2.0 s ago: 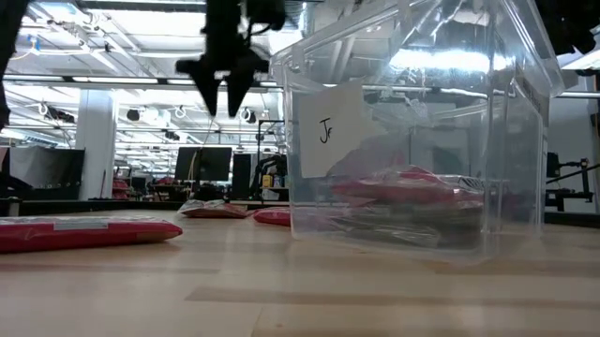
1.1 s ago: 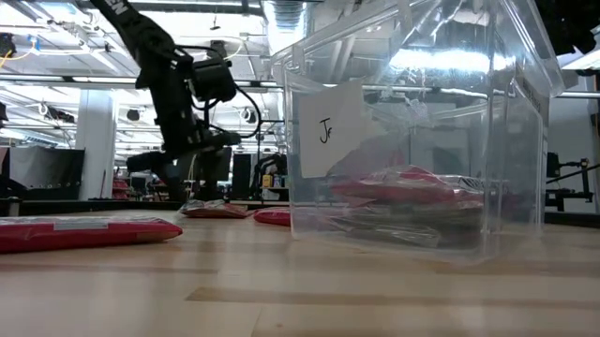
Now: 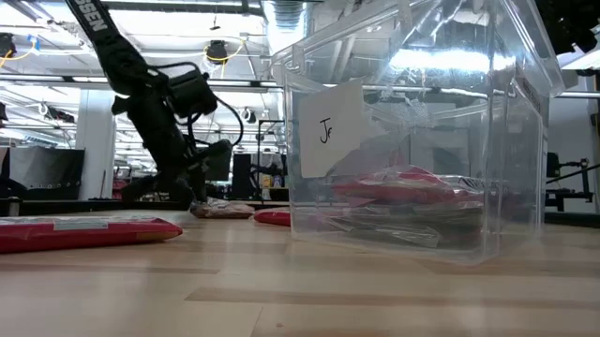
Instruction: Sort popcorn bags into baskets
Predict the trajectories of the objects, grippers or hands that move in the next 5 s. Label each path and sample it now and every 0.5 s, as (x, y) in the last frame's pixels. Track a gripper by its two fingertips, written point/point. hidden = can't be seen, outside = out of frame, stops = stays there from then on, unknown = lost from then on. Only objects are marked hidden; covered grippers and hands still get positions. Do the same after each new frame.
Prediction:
clear plastic bin: (417, 126) (417, 126) (417, 126) (417, 126) (417, 126) (417, 126) (417, 126) (417, 126) (417, 126) (409, 124) (391, 125)
red popcorn bag: (222, 209) (280, 125) (338, 41) (386, 28) (386, 44) (386, 45) (398, 43) (405, 46) (411, 77) (417, 133) (410, 181)
red popcorn bag: (411, 204) (411, 204) (411, 204) (411, 204) (411, 204) (411, 204) (411, 204) (411, 204) (411, 204) (407, 205) (397, 211)
robot's left gripper: (199, 218)/(200, 218) (241, 125)/(241, 125) (303, 3)/(303, 3) (365, 26)/(365, 26) (357, 50)/(357, 50) (357, 49)/(357, 49) (353, 12)/(353, 12) (364, 53)/(364, 53) (387, 82)/(387, 82) (391, 110)/(396, 106) (352, 119)/(380, 96)

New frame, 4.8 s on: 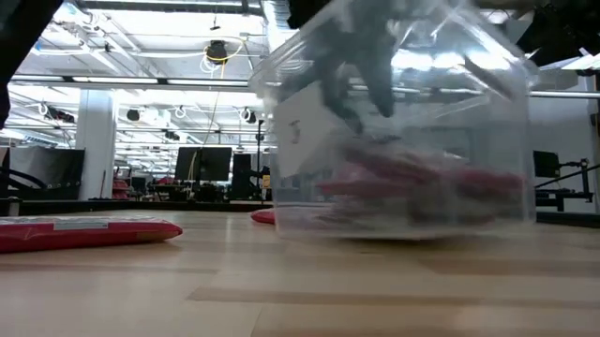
clear plastic bin: (397, 120) (384, 129) stops
red popcorn bag: (417, 178) (403, 184) stops
red popcorn bag: (401, 206) (394, 216) stops
red popcorn bag: hidden hidden hidden hidden hidden hidden (328, 173) (352, 110) (377, 54) (376, 87) (375, 121)
robot's left gripper: (363, 131)/(386, 116) (337, 73)/(360, 48) (284, 133)/(296, 127) (284, 181)/(290, 176) (281, 220)/(287, 215) (287, 218)/(287, 218) (295, 170)/(295, 170) (312, 90)/(312, 90) (351, 10)/(351, 10) (353, 70)/(353, 70) (336, 94)/(340, 88)
robot's right gripper: (518, 58)/(533, 70) (518, 58)/(533, 70) (518, 58)/(533, 70) (520, 60)/(535, 72) (520, 60)/(539, 73) (522, 62)/(540, 74) (524, 65)/(542, 76) (527, 67)/(545, 77) stops

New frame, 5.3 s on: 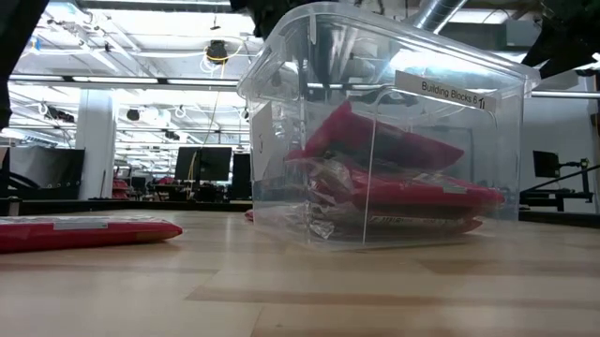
red popcorn bag: (293, 216) (293, 216) (293, 216) (289, 216) (265, 214) (245, 208) (240, 183) (257, 139) (284, 127) (287, 201) (288, 216)
robot's left gripper: (315, 105)/(329, 86) (271, 164)/(269, 155) (295, 184)/(281, 186) (299, 213)/(281, 217) (268, 230)/(267, 230) (245, 194)/(245, 194) (249, 154)/(249, 154) (257, 123)/(257, 123) (297, 37)/(297, 37) outside (253, 64)/(259, 57)

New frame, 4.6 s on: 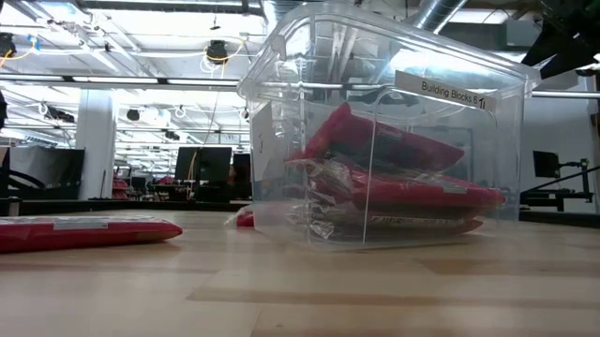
red popcorn bag: (288, 216) (288, 216) (288, 216) (288, 216) (290, 216) (289, 216) (282, 214) (243, 207) (240, 212) (240, 212) (251, 212)
robot's left gripper: outside (243, 87)/(250, 81) (268, 160)/(270, 158) (288, 166)/(289, 165) (292, 196)/(295, 201) (272, 235)/(271, 240) (260, 229)/(260, 229) (240, 181)/(240, 181) (245, 135)/(245, 135) (192, 179)/(204, 179) (202, 204)/(214, 198)

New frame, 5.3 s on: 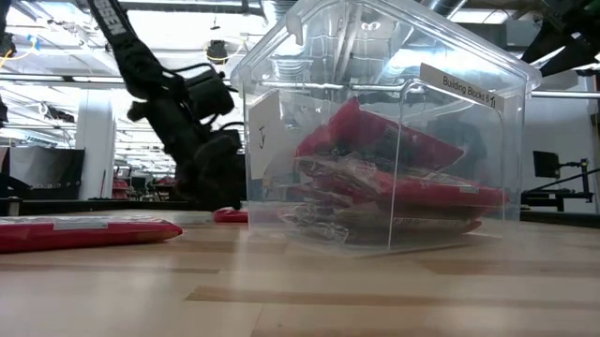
red popcorn bag: (267, 213) (264, 211) (275, 176) (314, 71) (333, 24) (361, 52) (389, 88) (402, 140) (420, 140) stops
red popcorn bag: (378, 139) (378, 139) (378, 139) (378, 139) (378, 139) (378, 139) (380, 144) (388, 154) (399, 159) stops
robot's left gripper: (206, 236)/(217, 230) (222, 237)/(222, 236) (245, 175)/(245, 175) (266, 77)/(266, 77) (288, 25)/(288, 25) (302, 58)/(302, 58) (323, 92)/(325, 91) (322, 103)/(345, 83) (361, 26)/outside (329, 102)/(345, 87) (327, 187)/(346, 177)

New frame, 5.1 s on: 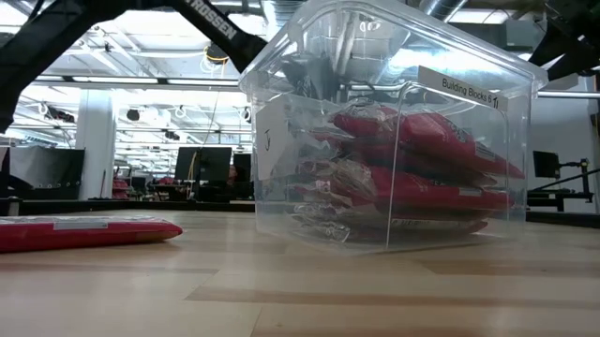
red popcorn bag: (424, 140) (424, 140) (424, 140) (424, 140) (424, 140) (424, 140) (424, 140) (424, 140) (424, 148) (425, 157) (425, 157)
red popcorn bag: hidden hidden hidden hidden (305, 145) (305, 110) (356, 45) (398, 27) (396, 73) (386, 115) (391, 116)
robot's left gripper: (328, 196)/(347, 188) (318, 224)/(333, 229) (316, 224)/(317, 224) (316, 173)/(316, 173) (295, 118)/(295, 118) (276, 71)/(276, 71) outside outside outside outside outside

